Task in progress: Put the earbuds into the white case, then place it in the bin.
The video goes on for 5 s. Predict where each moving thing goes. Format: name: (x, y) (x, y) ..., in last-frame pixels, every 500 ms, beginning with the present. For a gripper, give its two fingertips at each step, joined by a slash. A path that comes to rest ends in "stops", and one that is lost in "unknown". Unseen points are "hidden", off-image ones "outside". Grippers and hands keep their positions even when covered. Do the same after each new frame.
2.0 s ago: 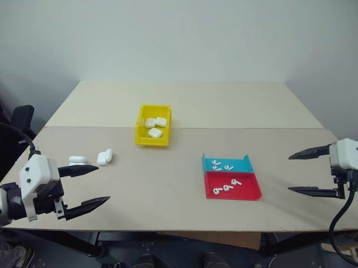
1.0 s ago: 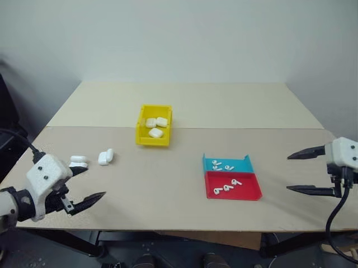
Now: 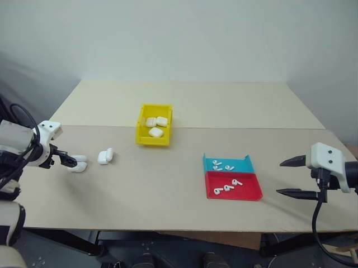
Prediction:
white earbud case: (77, 164) (77, 164) (77, 164) (77, 164) (77, 164) (88, 127) (152, 144) (163, 157) (171, 167) (169, 167) (168, 165)
left gripper: (65, 154)/(77, 165) (73, 156)/(85, 167) (76, 158)/(88, 169) (76, 158)/(88, 169) (75, 159)/(86, 169) (85, 128)/(98, 137) (150, 140)/(161, 156) (160, 150)/(172, 169) (169, 158)/(180, 180) (167, 159)/(178, 180) (166, 157)/(177, 178)
right gripper: (280, 165)/(276, 190) (279, 164)/(274, 189) (279, 166)/(274, 190) (279, 167)/(273, 191) (278, 166)/(272, 190) (277, 161)/(273, 186) (257, 159)/(259, 185) (241, 170)/(243, 188) (228, 180)/(229, 190) (226, 183)/(227, 192) (225, 183)/(227, 191)

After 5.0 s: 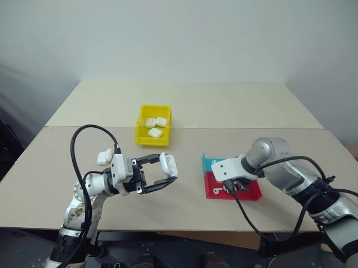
white earbud case: (168, 165) (168, 164) (169, 163) (170, 160) (172, 156) (190, 126) (196, 135) (199, 135) (199, 137) (197, 140) (172, 169)
white earbud: (228, 188) (228, 188) (228, 186) (228, 181) (228, 176) (252, 111) (228, 97) (202, 120) (204, 126) (202, 133) (175, 162)
left gripper: (166, 157)/(177, 178) (166, 156)/(177, 177) (166, 155)/(177, 175) (168, 152)/(179, 172) (170, 148)/(181, 169) (188, 120)/(202, 143) (195, 127)/(208, 154) (197, 128)/(209, 155) (197, 129)/(209, 156) (196, 132)/(208, 159) (171, 159)/(178, 184)
right gripper: (225, 183)/(227, 191) (226, 185)/(227, 191) (226, 183)/(227, 188) (227, 178)/(227, 184) (227, 172)/(227, 179) (250, 106)/(246, 116) (224, 90)/(221, 104) (199, 114)/(197, 128) (201, 119)/(200, 132) (200, 117)/(199, 138) (224, 123)/(223, 139)

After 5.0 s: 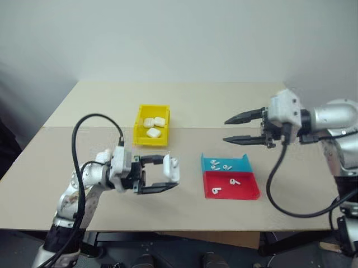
white earbud case: (172, 169) (169, 179) (171, 177) (170, 173) (171, 171) (171, 171) (177, 158) (185, 142) (197, 126) (202, 122) (201, 124)
white earbud: (175, 162) (171, 173) (173, 171) (171, 166) (172, 165) (172, 164) (178, 151) (186, 135) (199, 118) (204, 115) (203, 117)
white earbud: (228, 167) (228, 167) (228, 167) (228, 167) (228, 167) (227, 167) (235, 142) (244, 110) (249, 86) (219, 108) (210, 120)
left gripper: (171, 159)/(178, 184) (168, 170)/(178, 192) (169, 168)/(179, 190) (168, 164)/(178, 185) (169, 162)/(179, 183) (169, 162)/(180, 183) (175, 149)/(186, 171) (182, 134)/(194, 156) (195, 118)/(207, 141) (200, 115)/(213, 138) (199, 117)/(212, 141)
right gripper: (224, 123)/(223, 139) (226, 149)/(229, 160) (226, 159)/(230, 169) (224, 161)/(228, 170) (225, 162)/(228, 170) (225, 164)/(227, 169) (234, 138)/(233, 144) (245, 104)/(241, 112) (253, 78)/(246, 86) (222, 100)/(217, 108) (212, 113)/(207, 121)

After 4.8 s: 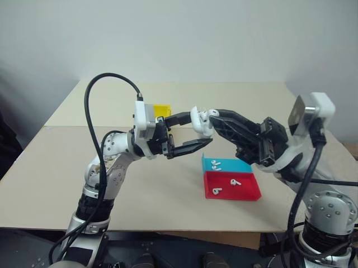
white earbud case: (202, 123) (201, 125) (200, 127) (199, 128) (207, 131) (215, 135) (211, 133) (177, 113) (158, 113) (161, 133) (159, 136)
white earbud: (204, 116) (203, 118) (202, 120) (202, 121) (210, 125) (218, 128) hidden hidden hidden hidden hidden
white earbud: (212, 117) (207, 124) (205, 130) (205, 133) (212, 136) (219, 140) hidden hidden hidden hidden hidden
left gripper: (200, 116)/(213, 140) (198, 118)/(212, 142) (198, 120)/(211, 144) (197, 121)/(210, 144) (206, 124)/(216, 147) (213, 126)/(222, 150) (208, 123)/(218, 147) (172, 109)/(185, 121) (151, 112)/(165, 116) (150, 118)/(172, 118) (138, 142)/(151, 166)
right gripper: (214, 110)/(209, 117) (209, 118)/(204, 126) (205, 123)/(200, 136) (214, 113)/(209, 130) (206, 110)/(202, 120) (191, 117)/(190, 121) (209, 98)/(208, 101) (228, 106)/(227, 109) (232, 128)/(232, 130) (228, 137)/(228, 138) (251, 159)/(251, 161)

